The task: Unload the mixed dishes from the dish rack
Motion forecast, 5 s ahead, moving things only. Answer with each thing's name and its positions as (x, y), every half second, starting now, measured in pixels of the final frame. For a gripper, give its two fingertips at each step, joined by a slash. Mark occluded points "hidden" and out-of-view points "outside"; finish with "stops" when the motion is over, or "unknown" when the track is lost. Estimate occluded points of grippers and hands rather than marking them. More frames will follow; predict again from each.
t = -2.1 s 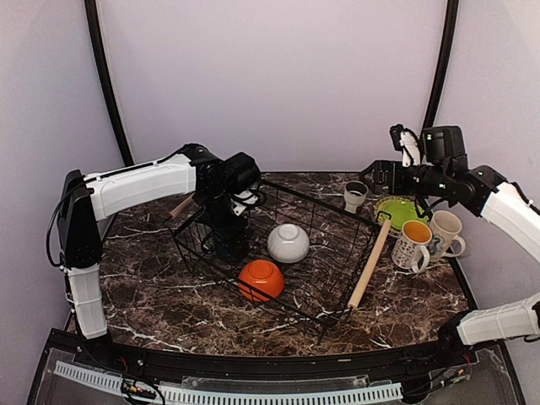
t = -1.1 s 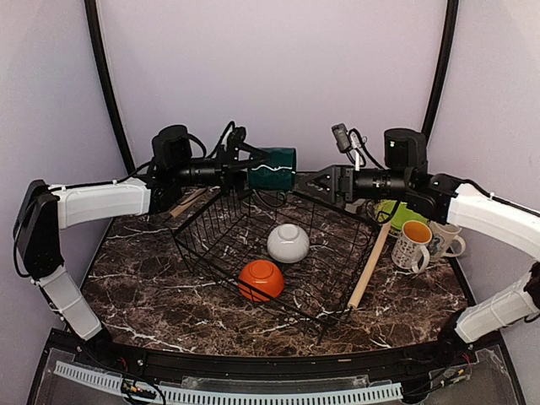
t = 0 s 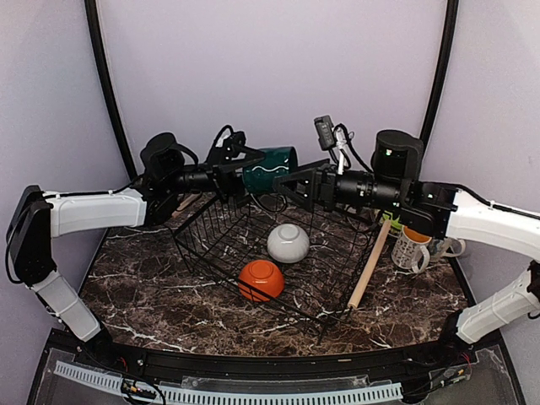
dark green mug: (270, 173) (295, 171) (319, 170) (378, 161) (356, 166) (332, 172) (326, 182) (327, 194) (327, 202) stops
robot's left gripper: (271, 186)/(264, 156) (274, 190)/(267, 160) (251, 178)/(245, 151) (241, 162)/(251, 147) (227, 185)/(246, 183) (224, 197)/(244, 197) (226, 199)/(246, 198) (241, 218)/(262, 224) (249, 239)/(272, 253) (252, 255)/(274, 271) (253, 266)/(274, 280)
robot's right gripper: (273, 184)/(288, 175) (262, 181)/(263, 180) (302, 169)/(303, 169) (365, 160)/(367, 160) (344, 160)/(346, 160) (317, 172)/(318, 171) (315, 197)/(317, 196) (318, 207)/(322, 206) (312, 200)/(328, 196) (318, 166)/(345, 163) (300, 185)/(329, 183)

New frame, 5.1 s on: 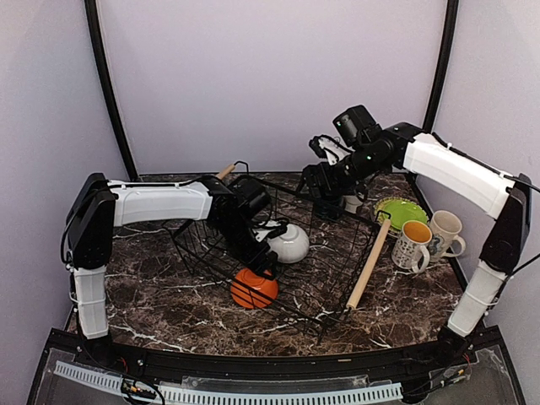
white ribbed bowl: (288, 243) (288, 243) (288, 243) (273, 236) (267, 233) (265, 232) (264, 231) (263, 230) (260, 228) stops
robot's left gripper: (255, 266)/(274, 279) (253, 263)/(270, 273) (247, 241)/(266, 246) (243, 239)/(264, 244) (238, 228)/(261, 234) (237, 224)/(260, 230) (237, 222)/(261, 228) (236, 218)/(260, 223) stops
robot's right gripper: (297, 195)/(326, 193) (290, 206)/(319, 209) (281, 231)/(311, 236) (270, 225)/(294, 233) (265, 232)/(292, 248) (264, 222)/(283, 248) (260, 225)/(279, 252) (261, 221)/(279, 246) (262, 216)/(276, 243) stops

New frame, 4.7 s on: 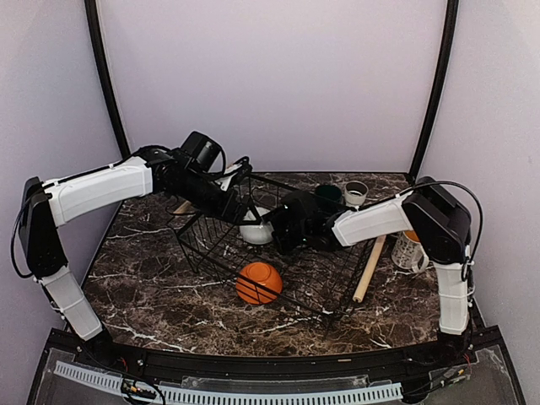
white ribbed bowl: (257, 225) (261, 226) (265, 227) (270, 217) (264, 205) (262, 190) (257, 178) (252, 175) (251, 174) (252, 175) (230, 152)
robot's left gripper: (236, 216)/(260, 222) (231, 212)/(256, 219) (230, 211)/(255, 217) (237, 209)/(253, 203) (232, 186)/(241, 172) (238, 182)/(238, 161) (242, 178)/(237, 155) (247, 173)/(237, 153) (249, 172)/(244, 160) (248, 165)/(244, 158) (250, 153)/(248, 150)
robot's right gripper: (264, 218)/(274, 240) (265, 220)/(278, 239) (268, 220)/(284, 234) (279, 211)/(291, 225) (277, 198)/(286, 213) (279, 184)/(285, 201) (277, 173)/(279, 191) (273, 169)/(273, 190) (272, 168)/(270, 189) (272, 168)/(269, 190) (290, 164)/(287, 187)

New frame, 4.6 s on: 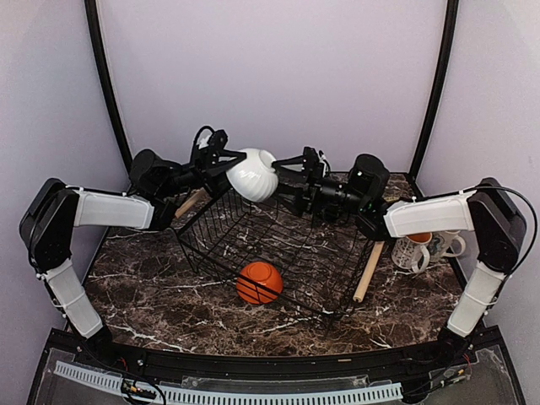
white ribbed bowl: (252, 175) (221, 143) (190, 112) (141, 176) (133, 227) (139, 237) stops
robot's left gripper: (249, 163)/(245, 157) (248, 150)/(247, 147) (204, 106)/(205, 105) (152, 192)/(154, 193) (149, 234)/(152, 235) (150, 241)/(158, 241) (141, 228)/(159, 230) (156, 164)/(179, 157) (191, 177)/(209, 167) (184, 177)/(204, 171) (182, 178)/(203, 172)
robot's right gripper: (274, 165)/(271, 192) (291, 168)/(291, 190) (290, 180)/(309, 193) (283, 198)/(315, 195) (302, 191)/(337, 190) (282, 201)/(313, 199) (267, 216)/(296, 218) (248, 248)/(282, 260) (254, 274)/(287, 296) (250, 273)/(280, 296) (248, 265)/(276, 287)

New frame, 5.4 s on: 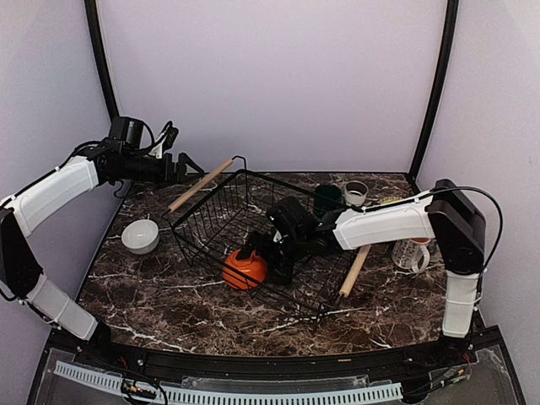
orange bowl with white interior: (245, 269) (236, 264) (234, 262) (230, 256) (221, 253) (213, 249) (211, 248) (209, 247) (207, 245) (209, 246) (224, 242)
robot's right gripper: (238, 257)/(266, 278) (230, 246)/(255, 268) (233, 252)/(257, 276) (228, 240)/(248, 264) (222, 234)/(240, 258) (216, 229)/(231, 251) (212, 230)/(227, 250) (210, 231)/(220, 246) (205, 231)/(212, 241) (202, 231)/(204, 235) (213, 232)/(215, 234)

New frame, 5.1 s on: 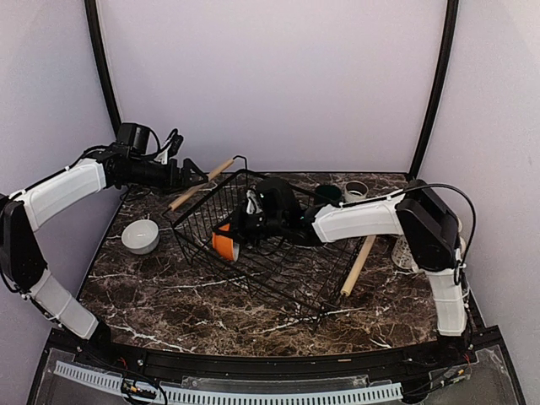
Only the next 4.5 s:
orange bowl with white interior: (226, 241) (250, 199) (268, 217) (277, 222) (275, 220) (258, 210) (189, 164) (133, 192) (137, 212) (140, 229)
robot's left gripper: (187, 186)/(207, 180) (181, 174)/(202, 169) (200, 186)/(220, 182) (243, 189)/(268, 196) (258, 208)/(270, 216) (249, 197)/(253, 199) (155, 146)/(160, 146) (119, 201)/(123, 199) (127, 226)/(129, 224) (127, 234)/(133, 229)
robot's right gripper: (216, 230)/(218, 231) (238, 214)/(240, 212) (268, 259)/(268, 255) (277, 247)/(276, 242) (276, 245)/(275, 241) (278, 256)/(269, 217) (288, 214)/(307, 165) (295, 189)/(331, 147) (295, 192)/(331, 151) (304, 175)/(344, 147)

